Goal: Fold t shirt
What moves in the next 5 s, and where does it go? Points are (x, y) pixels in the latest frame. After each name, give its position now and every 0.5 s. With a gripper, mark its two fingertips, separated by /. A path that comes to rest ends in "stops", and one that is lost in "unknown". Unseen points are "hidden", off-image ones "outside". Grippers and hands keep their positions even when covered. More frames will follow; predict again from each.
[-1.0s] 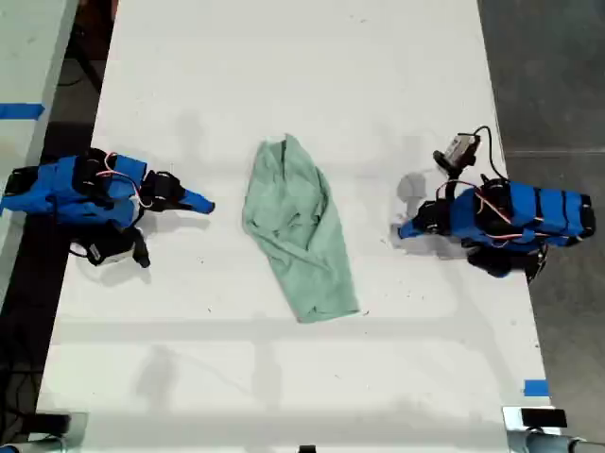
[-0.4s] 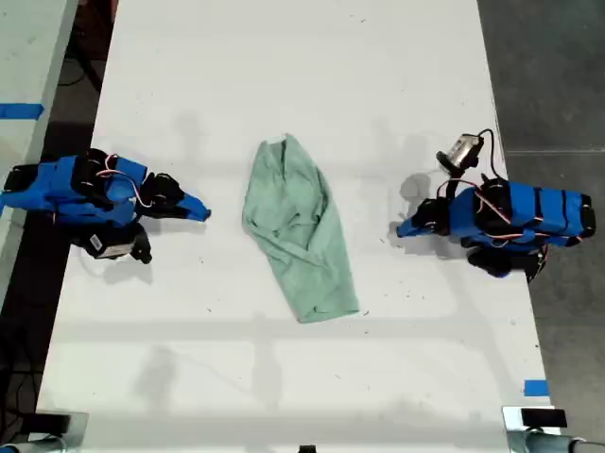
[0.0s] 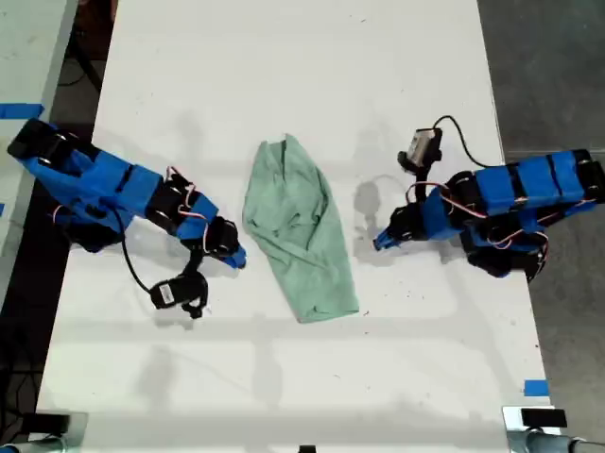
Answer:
green t-shirt: (299, 229) (299, 229) (299, 229) (295, 233) (291, 237) (286, 241) (275, 227) (264, 214) stops
robot's left gripper: (252, 266)/(251, 266) (291, 313)/(276, 308) (295, 308)/(279, 305) (292, 319)/(281, 317) (303, 304)/(290, 304) (286, 319)/(286, 318) (282, 287)/(281, 287) (239, 172)/(238, 172) (229, 156)/(213, 165) (183, 172)/(183, 172) (190, 257)/(190, 257)
robot's right gripper: (381, 243)/(386, 243) (355, 283)/(369, 279) (342, 303)/(356, 298) (342, 304)/(344, 303) (338, 305)/(340, 304) (328, 313)/(330, 312) (274, 295)/(276, 294) (277, 178)/(279, 179) (331, 133)/(349, 139) (409, 158)/(410, 158) (409, 244)/(411, 244)

